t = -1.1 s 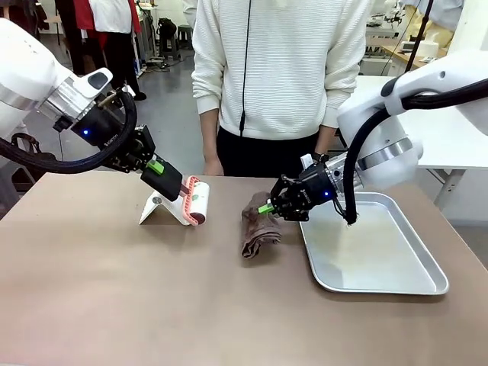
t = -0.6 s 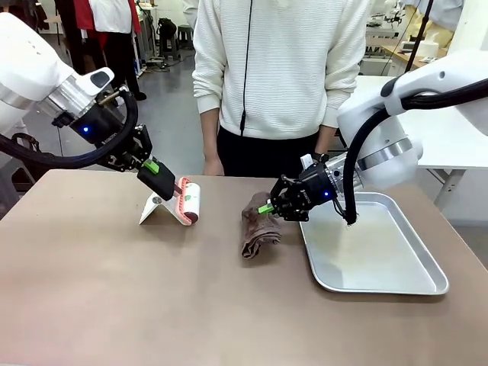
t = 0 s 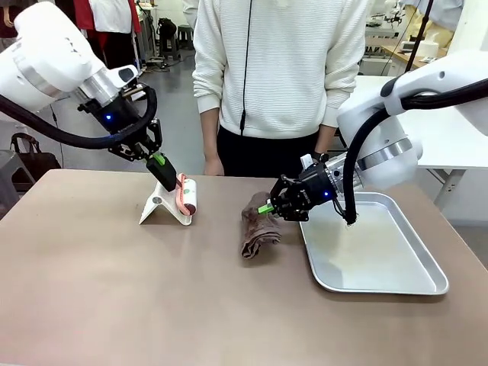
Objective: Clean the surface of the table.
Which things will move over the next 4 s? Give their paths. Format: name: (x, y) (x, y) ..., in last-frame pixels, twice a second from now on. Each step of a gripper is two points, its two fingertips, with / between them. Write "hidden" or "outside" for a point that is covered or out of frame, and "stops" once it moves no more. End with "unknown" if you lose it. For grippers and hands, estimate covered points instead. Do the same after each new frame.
brown folded cloth: (260, 225) (260, 225) (259, 227) (255, 237) (263, 240) (269, 241) stops
robot's left gripper: (164, 165)/(157, 169) (167, 173)/(160, 175) (166, 173)/(159, 176) (173, 167)/(146, 177) (173, 163)/(144, 175) (162, 155)/(131, 168) (123, 154)/(96, 177) (59, 156)/(51, 192) (58, 160)/(59, 195)
robot's right gripper: (261, 217)/(259, 213) (261, 217)/(259, 213) (262, 218)/(259, 213) (266, 227)/(257, 213) (279, 229)/(262, 205) (303, 223)/(283, 198) (332, 210)/(322, 179) (386, 203)/(397, 165) (390, 202)/(402, 165)

